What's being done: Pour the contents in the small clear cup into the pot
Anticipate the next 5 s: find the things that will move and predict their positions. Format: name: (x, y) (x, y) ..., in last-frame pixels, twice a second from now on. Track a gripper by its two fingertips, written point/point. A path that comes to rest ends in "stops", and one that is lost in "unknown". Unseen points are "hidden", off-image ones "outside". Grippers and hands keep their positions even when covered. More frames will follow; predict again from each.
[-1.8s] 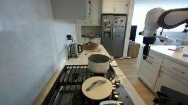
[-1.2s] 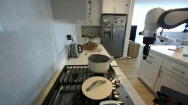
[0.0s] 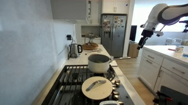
gripper: (140, 48)/(138, 49) (134, 46)/(132, 47) (127, 50)/(125, 51) (124, 53)/(122, 54) (123, 51)/(121, 52) (123, 53)/(121, 55) (123, 53)/(121, 55) (122, 53)/(121, 55) (123, 56)/(122, 58) (119, 55)/(118, 58) (116, 56)/(115, 59)

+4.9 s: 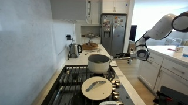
small clear cup: (111, 60) (111, 60) (111, 60) (111, 59) (111, 59) (111, 59) (112, 56) (114, 54) (118, 51) (121, 50) (122, 50)
gripper: (116, 55)/(115, 58) (114, 60)/(113, 62) (112, 59)/(110, 62) (111, 58)/(110, 61) (110, 59)/(109, 61) (110, 59)/(109, 61) (111, 57)/(110, 59) (114, 54)/(113, 57) (118, 52)/(117, 54) (121, 50)/(120, 52) (121, 50)/(120, 53)

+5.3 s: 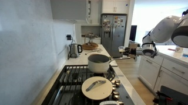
small clear cup: (122, 50) (120, 49) (112, 46) (107, 45) (104, 44) (101, 46) (103, 46) (104, 46) (105, 49) stops
gripper: (121, 50)/(120, 53) (119, 49)/(118, 52) (111, 46)/(110, 49) (106, 45)/(106, 49) (103, 45)/(103, 49) (99, 46)/(100, 50) (98, 47)/(100, 51) (102, 47)/(104, 52) (102, 50)/(106, 55) (101, 48)/(105, 53) (101, 48)/(105, 53)

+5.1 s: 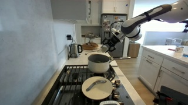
small clear cup: (104, 49) (105, 49) (104, 49) (105, 49) (105, 50) (102, 50) (99, 50) (98, 48) (98, 48) (99, 43) (100, 39)
gripper: (101, 48)/(105, 53) (102, 48)/(106, 52) (101, 47)/(106, 51) (101, 47)/(106, 51) (103, 48)/(108, 51) (99, 49)/(104, 52) (95, 48)/(100, 50) (94, 46)/(99, 48) (95, 47)/(99, 50) (95, 45)/(100, 49) (97, 40)/(100, 44)

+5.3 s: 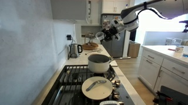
small clear cup: (100, 36) (108, 36) (109, 36) (109, 38) (110, 41) (111, 44) (110, 47) (111, 50) (112, 53) (112, 56) (113, 58)
gripper: (98, 37)/(100, 42) (105, 37)/(107, 40) (106, 38)/(108, 41) (106, 39)/(108, 42) (107, 43)/(109, 46) (109, 45)/(110, 47) (108, 49)/(110, 50) (109, 52)/(110, 53) (110, 54)/(111, 56) (111, 58)/(112, 59) (112, 60)/(113, 62)

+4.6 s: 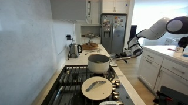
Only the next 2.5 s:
gripper: (111, 58)/(112, 60) (112, 60)/(113, 62) (113, 59)/(114, 62) (113, 58)/(114, 62) (112, 54)/(114, 58) (112, 48)/(114, 51)

